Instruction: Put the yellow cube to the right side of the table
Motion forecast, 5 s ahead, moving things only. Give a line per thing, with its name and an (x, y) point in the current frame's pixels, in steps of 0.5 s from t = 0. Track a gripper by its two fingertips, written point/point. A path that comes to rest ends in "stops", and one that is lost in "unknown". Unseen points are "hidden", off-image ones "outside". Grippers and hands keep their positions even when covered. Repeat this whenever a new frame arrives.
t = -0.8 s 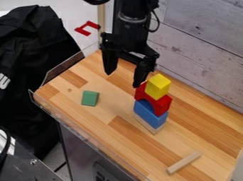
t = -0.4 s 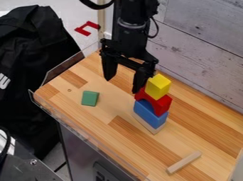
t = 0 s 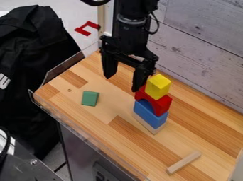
yellow cube: (158, 87) (158, 87) (158, 87) (158, 87) (158, 87) (158, 87) (158, 87) (159, 85) (169, 75) (175, 81) (196, 114)
black robot gripper: (109, 77)/(135, 90) (134, 77)/(160, 93) (150, 77)/(175, 94) (152, 78)/(177, 94) (151, 78)/(176, 94) (147, 76)/(171, 92) (145, 81)/(166, 95) (147, 82)/(166, 94) (156, 74)/(175, 86) (162, 80)/(181, 92) (184, 109)/(201, 125)

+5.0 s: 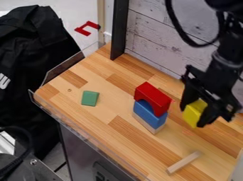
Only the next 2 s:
yellow cube: (196, 114) (195, 130) (197, 133) stops
black robot gripper: (184, 109)/(201, 125) (184, 126)/(200, 142) (186, 129)/(201, 145) (187, 117)/(207, 135) (188, 105)/(213, 126)

